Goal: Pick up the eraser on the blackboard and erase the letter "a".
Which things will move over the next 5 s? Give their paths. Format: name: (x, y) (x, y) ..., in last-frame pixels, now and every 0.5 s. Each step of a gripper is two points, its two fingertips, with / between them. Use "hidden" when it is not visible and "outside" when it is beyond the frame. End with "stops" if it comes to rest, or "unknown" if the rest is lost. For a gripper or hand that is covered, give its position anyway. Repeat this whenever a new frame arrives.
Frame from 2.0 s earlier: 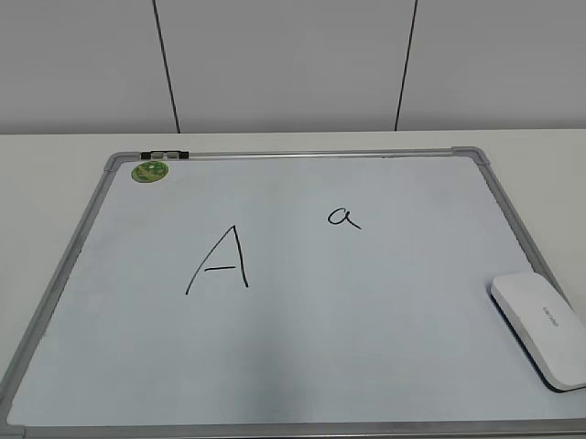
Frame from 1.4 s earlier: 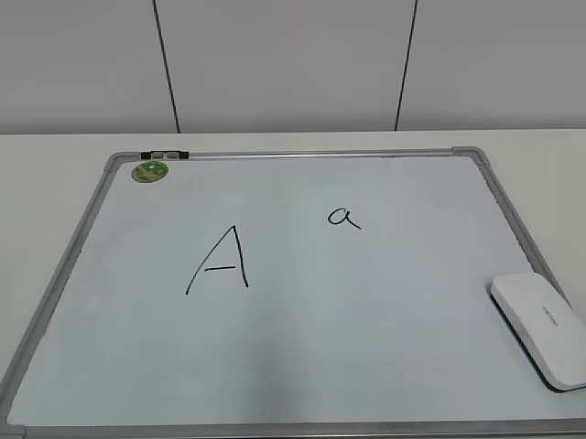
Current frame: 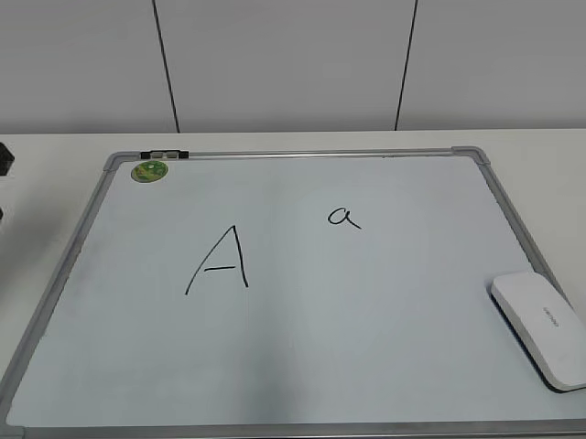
robot's left gripper: (3, 193)/(29, 192) (39, 184)/(63, 184) (62, 210)/(83, 210) (71, 246)/(92, 246) (75, 249)/(95, 249) (85, 249)/(88, 249) stops
robot's right gripper: outside outside outside outside outside outside outside outside outside (566, 309)/outside (540, 330)/outside

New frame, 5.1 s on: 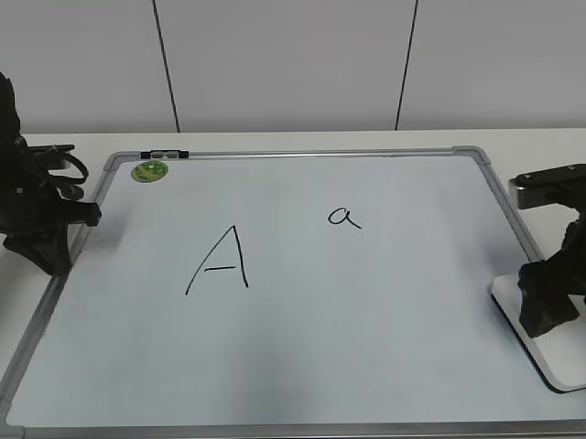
white board eraser: (544, 330) (544, 330) (544, 330) (544, 330) (526, 324) (461, 255) (407, 246) (391, 236) (383, 229) (370, 227) (331, 233)
robot's right gripper: (535, 329)/outside (523, 330)/(577, 317) (514, 333)/(565, 322) (518, 333)/(561, 323) (495, 321)/(541, 320) (437, 247)/(478, 246) (376, 239)/(413, 235) (367, 230)/(402, 226) (359, 224)/(394, 220) (346, 225)/(381, 223) (303, 232)/(337, 227)

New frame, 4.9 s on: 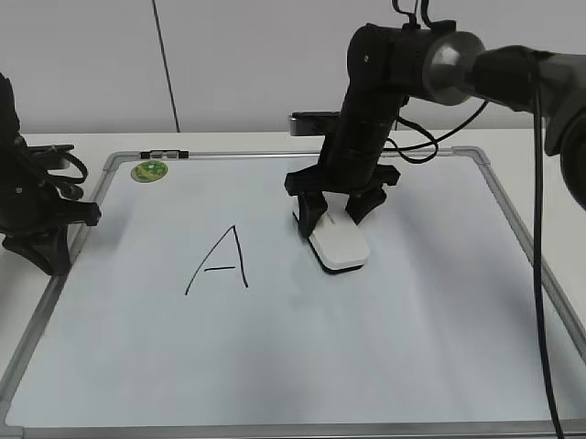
white board eraser: (331, 234) (334, 229) (358, 218) (373, 212) (326, 225) (303, 230) (338, 183) (428, 173) (493, 192) (510, 210) (525, 225)
robot's right gripper: (303, 233)/(338, 228) (311, 225)/(346, 222) (338, 210)/(372, 211) (354, 202)/(388, 203) (305, 219)/(339, 216) (275, 227)/(310, 225) (304, 184)/(340, 177) (402, 167)/(442, 164) (467, 195)/(511, 193) (497, 218)/(542, 217) (497, 220)/(542, 219)

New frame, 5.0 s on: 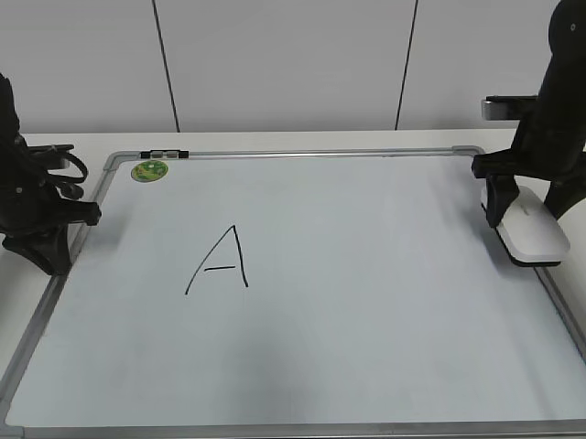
white board eraser: (525, 225) (519, 243) (515, 248) stops
robot's left gripper: (89, 250)/(93, 250) (89, 250)/(93, 250) (89, 250)/(93, 250) (87, 250)/(94, 250) (53, 227)/(105, 226) (36, 236)/(86, 234) (14, 149)/(68, 151) outside outside outside outside
robot's right gripper: (497, 220)/(542, 219) (492, 241)/(536, 240) (487, 245)/(532, 245) (476, 224)/(530, 225) (483, 201)/(538, 201) (511, 136)/(563, 137) (570, 162)/outside outside outside outside outside

